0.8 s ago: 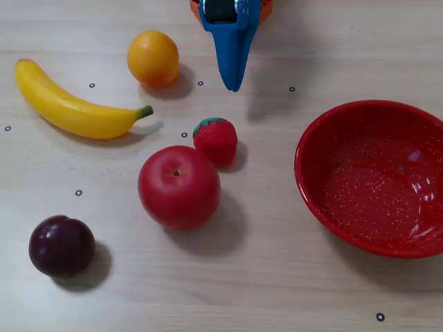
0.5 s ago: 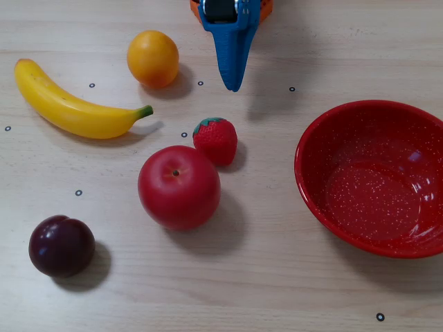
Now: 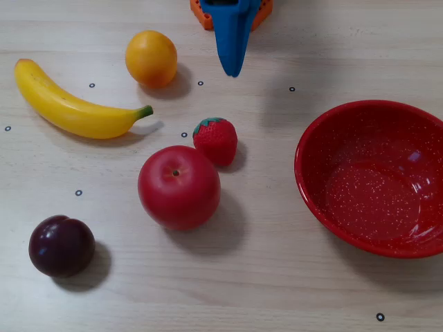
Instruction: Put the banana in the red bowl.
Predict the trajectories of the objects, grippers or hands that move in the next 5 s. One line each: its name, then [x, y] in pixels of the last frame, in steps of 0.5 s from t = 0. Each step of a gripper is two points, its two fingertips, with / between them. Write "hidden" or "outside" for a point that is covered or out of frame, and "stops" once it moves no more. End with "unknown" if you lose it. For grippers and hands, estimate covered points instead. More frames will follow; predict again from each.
yellow banana: [75, 109] [75, 109] [75, 109] [74, 111] [65, 113] [51, 97] [51, 65] [261, 60] [348, 108] [381, 144] [392, 161]
blue robot gripper: [235, 76]/[230, 75] [165, 68]/[159, 67] [114, 82]/[80, 103] [74, 97]/[21, 138] [74, 108]/[42, 149] [62, 93]/[38, 128] [62, 59]/[28, 97] [285, 50]/[302, 92] [361, 95]/[393, 133] [372, 121]/[427, 163] [348, 86]/[379, 106]

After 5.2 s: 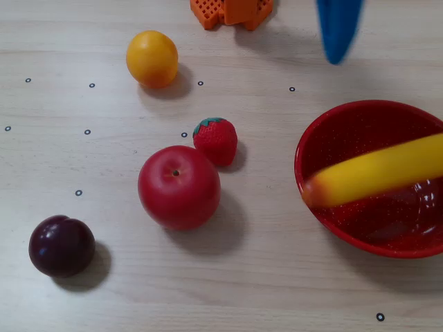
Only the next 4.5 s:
yellow banana: [392, 165] [389, 165] [386, 164] [384, 168] [385, 180] [388, 172] [384, 180] stops
blue robot gripper: [333, 61]/[336, 64] [294, 65]/[294, 66] [254, 69]/[252, 68] [224, 76]/[219, 73] [226, 90]/[221, 88] [226, 90]/[221, 88] [227, 90]/[222, 88] [232, 90]/[227, 88] [238, 90]/[232, 88] [242, 90]/[236, 89]

